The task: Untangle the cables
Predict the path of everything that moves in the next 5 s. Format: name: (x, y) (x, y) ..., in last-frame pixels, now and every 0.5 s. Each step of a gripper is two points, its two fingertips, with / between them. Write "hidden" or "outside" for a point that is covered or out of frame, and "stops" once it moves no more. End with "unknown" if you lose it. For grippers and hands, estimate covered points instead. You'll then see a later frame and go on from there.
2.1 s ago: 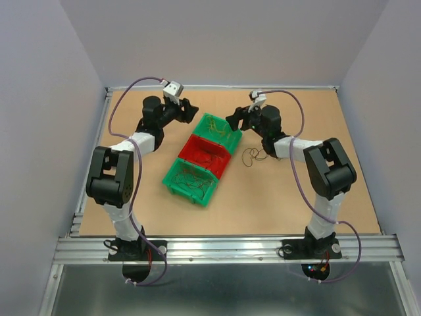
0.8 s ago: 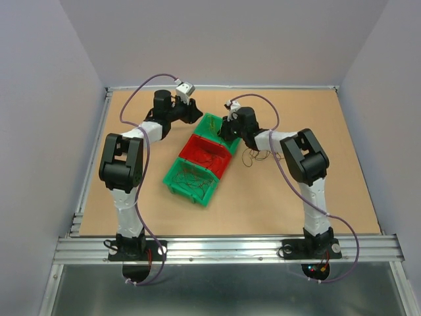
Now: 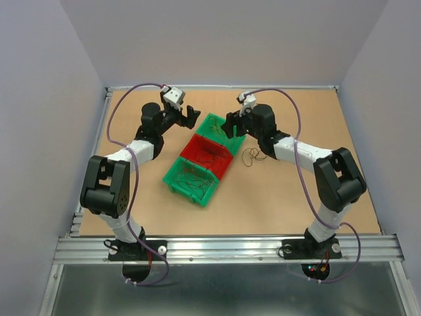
dark brown cable: (258, 156) (258, 156) (259, 156) (261, 157) (263, 164) (262, 165) (261, 162) (257, 129) (235, 117) (184, 97) (206, 98)
dark brown cable: (266, 155) (266, 155) (267, 152) (269, 143) (267, 147) (266, 146) (267, 145) (309, 140) (320, 146) (262, 161) (251, 163)
yellow cable: hidden (278, 155) (279, 154) (279, 157) (279, 164) (278, 165) (278, 164) (300, 171) (301, 168) (256, 166) (246, 165)
robot's left gripper: (184, 102)/(200, 112) (204, 108)/(221, 122) (211, 114)/(227, 130) (221, 122)/(234, 139) (239, 140)/(247, 161) (250, 159)/(253, 179) (255, 163)/(255, 163) (209, 111)/(209, 111) (181, 96)/(181, 96) (163, 86)/(163, 86) (182, 78)/(182, 78)
robot's right gripper: (220, 126)/(233, 120) (254, 133)/(275, 134) (272, 150)/(278, 151) (277, 139)/(277, 140) (268, 142)/(268, 142) (266, 143)/(266, 143) (274, 140)/(274, 140) (313, 143)/(313, 143) (326, 147)/(326, 147) (335, 153)/(336, 155) (293, 143)/(311, 147)

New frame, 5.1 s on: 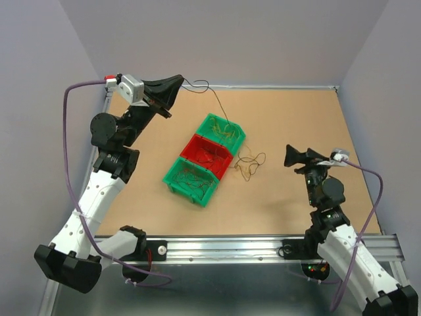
dark brown cable: (210, 99) (212, 113) (209, 124) (209, 133) (207, 137) (208, 139) (207, 153) stops
yellow cable: (245, 165) (245, 164) (245, 164) (245, 164) (245, 164) (245, 164) (245, 164) (245, 164) (245, 164) (245, 166) (254, 163)
robot's left gripper: (183, 76)/(183, 76) (206, 95)/(206, 95) (200, 103)/(200, 103) (203, 113)/(203, 113) (201, 112)/(201, 112) (206, 113)/(206, 113) (207, 131)/(207, 131) (208, 152)/(208, 152) (204, 136)/(209, 145) (190, 128)/(204, 143) (195, 128)/(208, 145)
robot's right gripper: (287, 144)/(306, 147) (265, 153)/(282, 146) (265, 152)/(282, 144) (254, 159)/(268, 148) (212, 164)/(219, 151) (196, 162)/(200, 154) (214, 147)/(219, 143) (242, 143)/(247, 140) (239, 148)/(255, 144) (241, 160)/(251, 157) (258, 149)/(258, 149)

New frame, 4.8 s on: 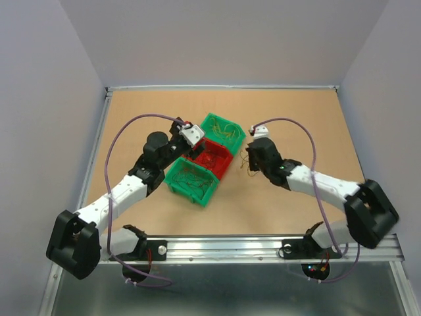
dark brown cable: (249, 163) (249, 172) (264, 170) (270, 172) (280, 172) (279, 171) (262, 172) (264, 175) stops
yellow cable: (249, 165) (264, 159) (269, 155) (276, 155) (288, 154) (288, 153) (270, 155) stops
robot's left gripper: (192, 124)/(206, 140) (201, 132)/(212, 151) (237, 159)/(242, 181) (253, 164)/(257, 180) (258, 172)/(258, 172) (253, 165)/(257, 184) (256, 167)/(259, 180) (256, 172)/(257, 178) (253, 167)/(256, 179) (249, 158)/(253, 176) (248, 169)/(249, 187)
robot's right gripper: (252, 158)/(252, 158) (273, 152)/(273, 152) (280, 148)/(280, 148) (284, 146)/(284, 146) (312, 146)/(312, 146) (301, 147)/(301, 147) (276, 147)/(276, 147) (275, 143)/(275, 143) (277, 143)/(277, 143) (280, 143)/(280, 143) (283, 143)/(283, 143)

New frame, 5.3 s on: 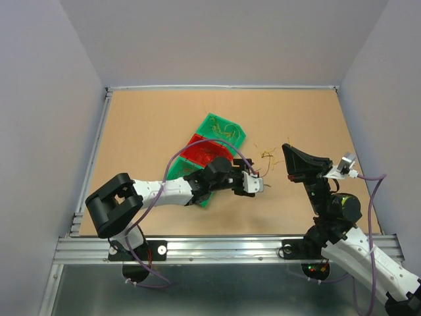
dark brown cable: (265, 174) (264, 181) (263, 190) (260, 193) (257, 195) stops
yellow cable: (270, 155) (284, 141) (306, 117) (271, 120) (237, 124) (232, 127) (227, 130) (223, 132) stops
robot's left gripper: (254, 164)/(255, 184) (261, 184)/(261, 184) (256, 195)/(256, 195) (254, 190)/(254, 198) (242, 156)/(244, 175) (204, 129)/(218, 148) (194, 124)/(210, 139) (192, 123)/(208, 138) (184, 118)/(204, 131) (185, 119)/(205, 132) (187, 120)/(207, 134)
robot's right gripper: (282, 144)/(282, 144) (279, 144)/(279, 144) (308, 111)/(308, 111) (279, 97)/(279, 97) (247, 112)/(247, 112) (229, 117)/(229, 117) (218, 127)/(218, 127) (223, 139)/(223, 139) (220, 134)/(225, 129) (225, 124)/(241, 115) (236, 171)/(256, 167)

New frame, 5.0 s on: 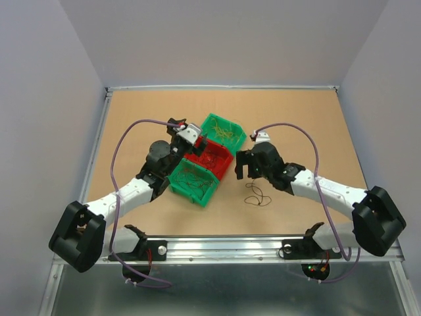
dark brown cable: (257, 195) (257, 195) (255, 193) (245, 184) (212, 155) stops
robot's left gripper: (187, 120)/(206, 133) (188, 120)/(208, 134) (188, 120)/(208, 134) (179, 117)/(200, 129) (156, 109)/(178, 116) (155, 108)/(178, 114) (154, 106)/(177, 112) (155, 106)/(178, 112) (150, 110)/(173, 115) (135, 139)/(161, 146) (142, 142)/(166, 150)
robot's right gripper: (236, 168)/(257, 165) (240, 182)/(262, 181) (251, 184)/(251, 184) (237, 170)/(237, 170) (195, 134)/(195, 134) (195, 139)/(195, 139) (198, 145)/(198, 145) (196, 142)/(206, 136) (212, 143)/(230, 134) (255, 153)/(276, 145) (272, 158)/(293, 151)

